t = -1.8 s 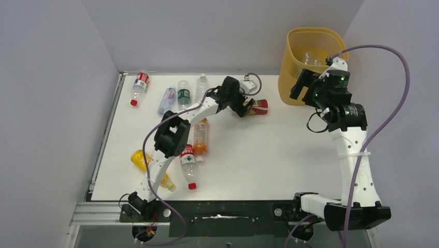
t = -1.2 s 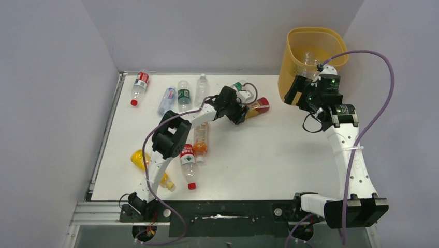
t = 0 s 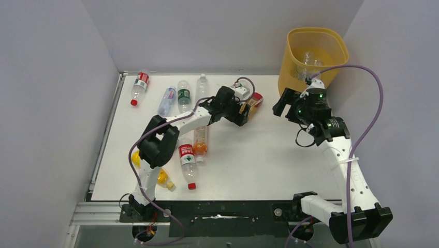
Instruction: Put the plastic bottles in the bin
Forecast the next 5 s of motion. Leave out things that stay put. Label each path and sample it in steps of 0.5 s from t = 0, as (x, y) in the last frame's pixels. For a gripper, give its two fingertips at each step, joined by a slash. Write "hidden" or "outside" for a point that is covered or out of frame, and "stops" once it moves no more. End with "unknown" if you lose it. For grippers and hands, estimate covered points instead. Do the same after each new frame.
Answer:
amber bottle with red and gold label: (251, 109) (251, 109) (252, 108) (249, 111) (245, 112) (242, 103) (241, 103) (244, 106) (247, 107) (249, 104) (267, 81)
left gripper: (242, 125)/(249, 107) (239, 127)/(246, 111) (239, 124)/(247, 108) (236, 127)/(243, 111) (229, 132)/(236, 114) (226, 131)/(233, 120) (226, 131)/(233, 123) (228, 134)/(235, 125) (229, 135)/(237, 127) (229, 137)/(240, 126) (221, 135)/(232, 123)
right gripper: (274, 114)/(288, 119) (274, 114)/(288, 120) (273, 116)/(287, 121) (273, 116)/(287, 121) (271, 113)/(285, 119) (260, 101)/(275, 110) (254, 91)/(270, 104) (250, 92)/(266, 105) (249, 88)/(265, 101) (249, 84)/(265, 97) (269, 62)/(286, 75)

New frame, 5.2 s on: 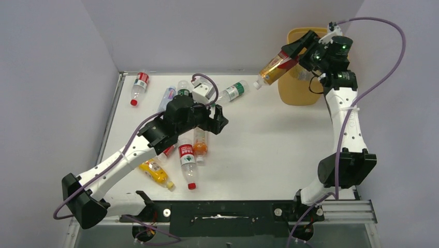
amber bottle with red and gold label: (278, 67) (314, 48) (319, 56) (317, 67) hidden hidden hidden hidden hidden hidden hidden
clear bottle with green label and cap: (230, 92) (230, 92) (230, 92) (230, 92) (230, 92) (230, 92) (230, 92) (231, 92) (229, 92) (225, 94) (224, 100)
left gripper: (217, 134)/(228, 121) (217, 140)/(225, 129) (221, 121)/(228, 104) (223, 106)/(228, 86) (222, 103)/(229, 84) (224, 103)/(231, 84) (227, 103)/(234, 85) (228, 103)/(234, 86) (225, 105)/(229, 87) (218, 111)/(220, 92) (217, 119)/(215, 101)
right gripper: (282, 49)/(298, 62) (327, 30)/(337, 48) (331, 28)/(340, 43) (329, 30)/(338, 42) (302, 41)/(314, 50) (276, 56)/(290, 62) (263, 70)/(277, 75) (258, 76)/(272, 80) (257, 81)/(271, 85) (255, 82)/(270, 87) (241, 84)/(259, 92)

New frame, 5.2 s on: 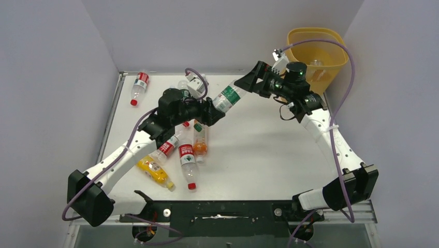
clear bottle with green label and cap: (224, 103) (226, 108) (226, 107) (231, 100) (245, 81) (264, 57) (292, 43) (316, 36) (315, 53) (311, 63) (311, 63)
left gripper: (217, 122)/(213, 104) (220, 127)/(217, 108) (221, 128)/(219, 107) (218, 128)/(218, 106) (209, 122)/(213, 103) (205, 120)/(210, 101) (207, 120)/(213, 104) (209, 121)/(216, 106) (209, 123)/(216, 107) (209, 125)/(215, 110) (207, 131)/(212, 117)
right gripper: (235, 84)/(254, 94) (231, 89)/(250, 100) (230, 89)/(248, 100) (235, 82)/(254, 92) (252, 62)/(269, 73) (274, 38)/(291, 51) (305, 28)/(318, 44) (333, 23)/(342, 40) (343, 28)/(352, 43) (332, 35)/(342, 48) (286, 52)/(300, 65)

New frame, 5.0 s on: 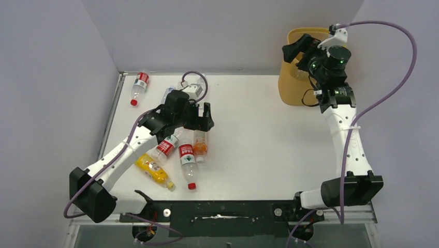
orange drink bottle: (200, 138) (200, 138) (200, 138) (200, 138) (202, 138) (201, 135) (210, 127) (224, 126) (237, 127) (241, 129) (243, 129)
clear bottle with red label and cap: (169, 143) (169, 143) (169, 143) (169, 143) (163, 138) (161, 136) (164, 139) stops
left gripper: (207, 131)/(211, 118) (207, 143)/(206, 122) (207, 146)/(205, 125) (206, 147)/(205, 125) (207, 149)/(209, 129) (207, 150)/(209, 130) (212, 145)/(216, 126) (219, 147)/(222, 129) (232, 149)/(228, 132) (234, 150)/(230, 133) (235, 151)/(230, 133)
right gripper: (283, 53)/(298, 66) (266, 90)/(282, 100) (271, 115)/(289, 128) (268, 131)/(286, 142) (265, 131)/(283, 143) (262, 128)/(280, 139) (258, 127)/(275, 137) (255, 124)/(272, 134) (251, 112)/(269, 124) (245, 106)/(264, 119) (244, 105)/(261, 118)

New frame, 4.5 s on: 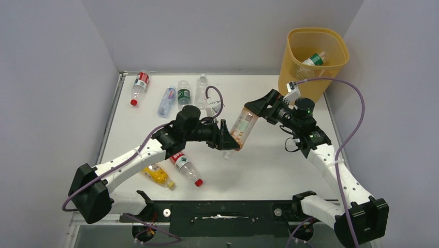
orange drink bottle: (241, 129) (243, 129) (244, 123) (268, 83) (301, 52) (340, 34) (316, 53) (310, 63) hidden (309, 66) (309, 66)
left gripper: (235, 150)/(230, 133) (235, 151)/(230, 133) (233, 147)/(228, 125) (215, 143)/(225, 130) (210, 144)/(223, 134) (208, 146)/(221, 137) (207, 144)/(219, 136) (210, 129)/(211, 111) (209, 105)/(208, 85) (210, 96)/(212, 77) (211, 100)/(213, 81)
right gripper: (245, 105)/(264, 119) (244, 105)/(261, 118) (244, 99)/(261, 111) (273, 58)/(288, 73) (311, 27)/(322, 45) (353, 19)/(361, 33) (333, 21)/(342, 33) (316, 24)/(328, 35) (275, 57)/(290, 69) (275, 94)/(291, 105) (270, 106)/(286, 116)

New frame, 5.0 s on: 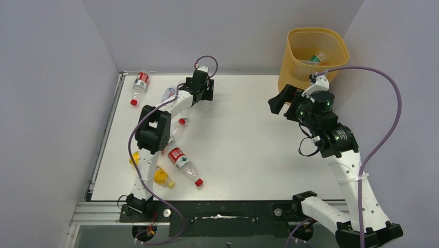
clear unlabelled bottle with white cap: (202, 92) (202, 92) (219, 100) (232, 105) (237, 112) (241, 115) (241, 111) (247, 102) (288, 55) (328, 35) (326, 46)
left gripper: (211, 100)/(213, 82) (208, 103)/(209, 84) (218, 114)/(221, 94) (220, 125)/(220, 105) (224, 129)/(222, 110) (228, 131)/(226, 112) (229, 130)/(228, 108) (224, 122)/(226, 100) (210, 132)/(219, 119) (203, 142)/(214, 131) (200, 145)/(211, 134)
right gripper: (270, 106)/(286, 116) (267, 108)/(284, 119) (263, 106)/(280, 117) (250, 98)/(268, 109) (244, 92)/(263, 105) (237, 95)/(257, 108) (238, 97)/(256, 108) (247, 85)/(264, 97) (296, 33)/(309, 48) (343, 20)/(352, 36) (334, 18)/(344, 30)

